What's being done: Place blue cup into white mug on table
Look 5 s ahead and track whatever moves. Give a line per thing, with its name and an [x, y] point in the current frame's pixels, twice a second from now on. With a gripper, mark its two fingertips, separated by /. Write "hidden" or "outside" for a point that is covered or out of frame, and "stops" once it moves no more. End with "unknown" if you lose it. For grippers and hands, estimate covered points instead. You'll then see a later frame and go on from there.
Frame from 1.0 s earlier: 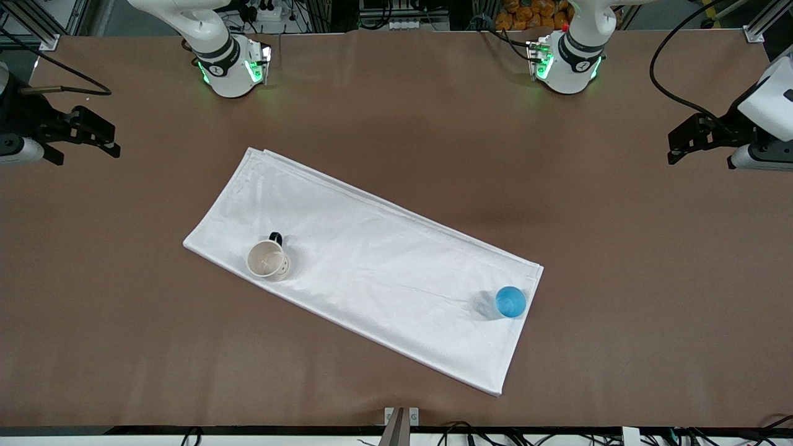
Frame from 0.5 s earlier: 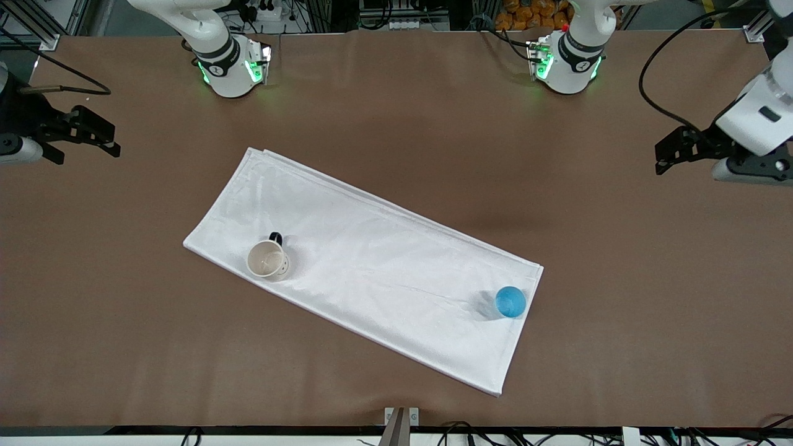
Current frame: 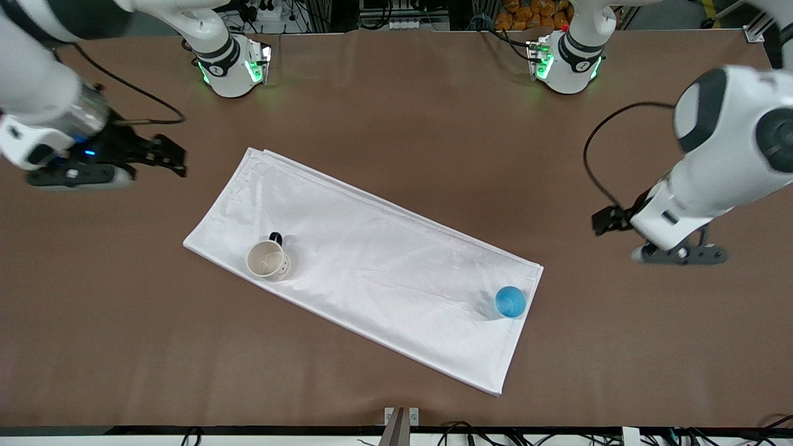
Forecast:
white mug with black handle: [269, 259] [269, 259] [269, 259] [269, 259] [304, 246] [339, 233] [405, 193] [438, 187] [451, 185] stops
blue cup: [511, 301] [511, 301] [511, 301] [511, 301] [528, 272] [546, 243] [558, 222] [556, 222] [537, 212] [507, 197] [477, 180]
robot's left gripper: [598, 233]/[643, 234] [533, 293]/[569, 286] [509, 304]/[541, 297] [514, 306]/[526, 303] [539, 290]/[540, 290] [561, 249]/[563, 249] [571, 222]/[572, 222] [569, 223]/[571, 222] [566, 220]/[568, 220] [539, 209]/[540, 209] [487, 177]/[489, 176]
robot's right gripper: [137, 175]/[184, 173] [256, 205]/[293, 204] [267, 216]/[301, 217] [259, 234]/[288, 235] [271, 241]/[279, 242] [313, 227]/[320, 227] [402, 173]/[409, 172] [445, 163]/[451, 162] [445, 164]/[463, 162] [425, 138]/[463, 136] [342, 115]/[388, 108]

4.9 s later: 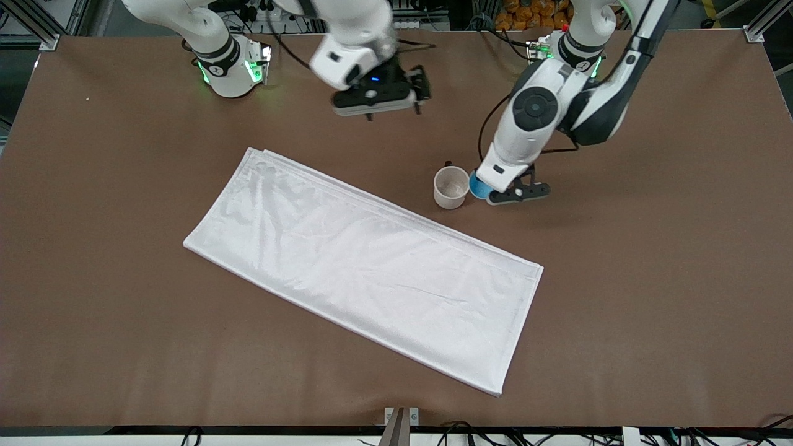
blue cup: [483, 185] [456, 170] [451, 181] stops
robot's left gripper: [496, 183]/[497, 183] [469, 166]/[470, 165] [461, 177]/[467, 176] [496, 224]/[526, 216] [543, 233]/[581, 227] [609, 209]/[651, 211] [625, 197]/[670, 200] [670, 183]/[723, 185] [670, 166]/[722, 169] stops
robot's right gripper: [372, 117]/[416, 111] [210, 119]/[260, 110] [97, 151]/[146, 143] [77, 151]/[128, 146] [69, 152]/[122, 146] [70, 154]/[122, 147] [72, 154]/[124, 146] stops

